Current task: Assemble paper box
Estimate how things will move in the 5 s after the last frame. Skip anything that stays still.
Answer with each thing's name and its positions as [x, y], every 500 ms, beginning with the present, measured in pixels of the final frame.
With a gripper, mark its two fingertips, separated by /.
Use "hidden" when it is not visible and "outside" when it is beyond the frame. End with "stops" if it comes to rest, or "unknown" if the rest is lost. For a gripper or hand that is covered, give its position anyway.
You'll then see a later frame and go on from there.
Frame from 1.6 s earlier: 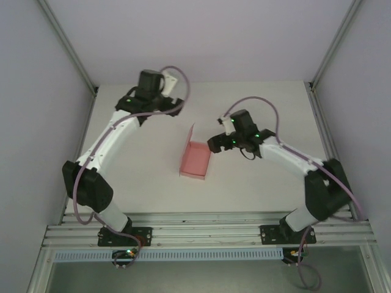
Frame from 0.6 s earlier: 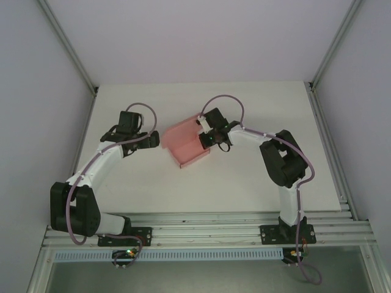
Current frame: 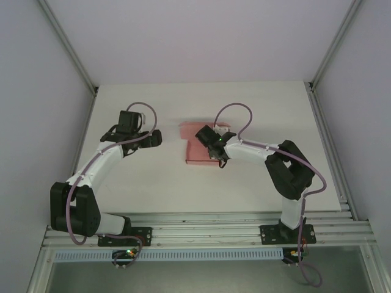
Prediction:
pink paper box: [204, 145] [204, 145] [204, 145] [205, 144] [206, 143] [206, 133] [206, 130] [206, 131] [205, 142] [203, 146] [203, 147]
robot's left gripper: [136, 139]/[157, 136] [165, 129]/[183, 138] [174, 128]/[187, 138] [179, 128]/[186, 134] [185, 131]/[185, 131] [190, 121]/[190, 121] [193, 115]/[194, 115] [192, 126]/[193, 126] [190, 135]/[197, 137] [183, 137]/[200, 142] [176, 135]/[196, 143]
robot's right gripper: [220, 148]/[223, 148] [215, 138]/[234, 133] [216, 138]/[230, 127] [221, 131]/[227, 125] [225, 131]/[225, 130] [226, 122]/[226, 122] [225, 115]/[225, 115] [223, 126]/[223, 126] [221, 135]/[224, 135] [218, 144]/[225, 143] [211, 153]/[232, 149]

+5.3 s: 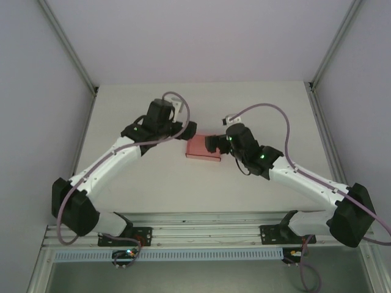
pink paper box: [203, 148] [203, 148] [205, 150] [205, 150] [204, 150] [201, 149] [198, 147] [198, 144] [204, 141] [219, 141] [220, 147]
robot's left gripper: [170, 120]/[192, 124] [175, 124]/[195, 127] [178, 138]/[196, 139] [187, 141]/[196, 141] [192, 141]/[194, 141] [187, 140]/[188, 140] [185, 140]/[185, 140] [183, 139]/[185, 138] [186, 120]/[202, 132] [203, 139]/[207, 162] [206, 136]/[208, 156]
robot's right gripper: [210, 135]/[232, 131] [215, 129]/[236, 128] [216, 147]/[237, 147] [216, 146]/[236, 147] [218, 146]/[238, 148] [213, 142]/[229, 148] [207, 140]/[218, 146] [208, 139]/[212, 142] [217, 134]/[221, 138] [229, 138]/[232, 145] [230, 143]/[233, 151]

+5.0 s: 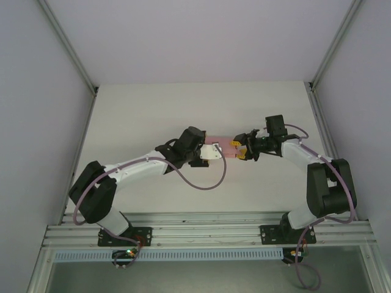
pink paper box: [221, 147] [219, 147] [211, 147] [209, 147] [208, 147] [208, 146] [208, 144] [208, 144] [206, 144] [203, 145] [201, 144]
robot's left gripper: [206, 136]/[209, 156] [207, 138]/[209, 150] [198, 139]/[199, 151] [195, 145]/[197, 154] [195, 144]/[198, 152] [195, 144]/[197, 151] [196, 143]/[198, 151] [196, 143]/[198, 150] [193, 139]/[198, 151] [183, 125]/[197, 142] [174, 134]/[184, 141]
robot's right gripper: [230, 143]/[233, 151] [228, 141]/[233, 155] [246, 127]/[261, 134] [229, 131]/[242, 126] [224, 135]/[233, 128] [223, 135]/[226, 133] [223, 133]/[224, 133] [223, 133]/[223, 133] [222, 132]/[222, 132] [220, 132]/[220, 132] [218, 134]/[218, 134]

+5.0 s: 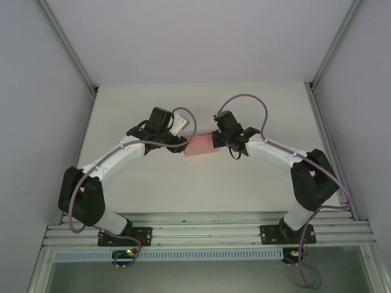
robot's left gripper: [174, 134]/[185, 141] [178, 133]/[183, 136] [180, 136]/[182, 137] [179, 135]/[181, 136] [176, 138]/[181, 140] [174, 136]/[181, 138] [173, 135]/[179, 136] [175, 138]/[180, 140] [178, 139]/[178, 139] [181, 138]/[181, 138] [182, 137]/[182, 137]

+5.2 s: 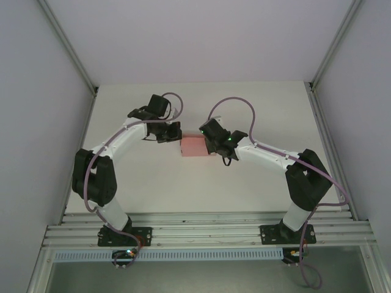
robot's left gripper: [181, 137]/[181, 137] [181, 144]/[181, 144] [177, 143]/[186, 144] [167, 131]/[188, 132] [168, 131]/[187, 131] [171, 142]/[185, 141] [178, 141]/[182, 141] [179, 141]/[181, 141] [172, 131]/[187, 128] [143, 132]/[162, 128] [133, 146]/[152, 140]
robot's right gripper: [215, 139]/[215, 139] [215, 140]/[215, 140] [206, 148]/[219, 142] [205, 138]/[226, 132] [213, 135]/[235, 133] [212, 142]/[232, 141] [211, 143]/[226, 143] [211, 143]/[222, 143] [203, 136]/[221, 133] [189, 144]/[201, 130] [189, 154]/[194, 141]

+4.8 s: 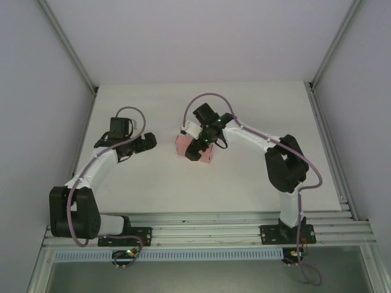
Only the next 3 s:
pink paper box: [194, 149] [198, 146] [201, 141] [206, 144] stops
robot's left gripper: [133, 146]/[152, 140] [133, 149]/[152, 142] [131, 147]/[150, 141] [130, 148]/[150, 142] [122, 138]/[143, 133] [111, 145]/[133, 142] [110, 148]/[131, 144]
robot's right gripper: [187, 153]/[196, 137] [194, 147]/[196, 139] [199, 140]/[199, 132] [206, 154]/[205, 138] [217, 128]/[234, 111] [257, 141]/[278, 139] [260, 133]/[280, 132]

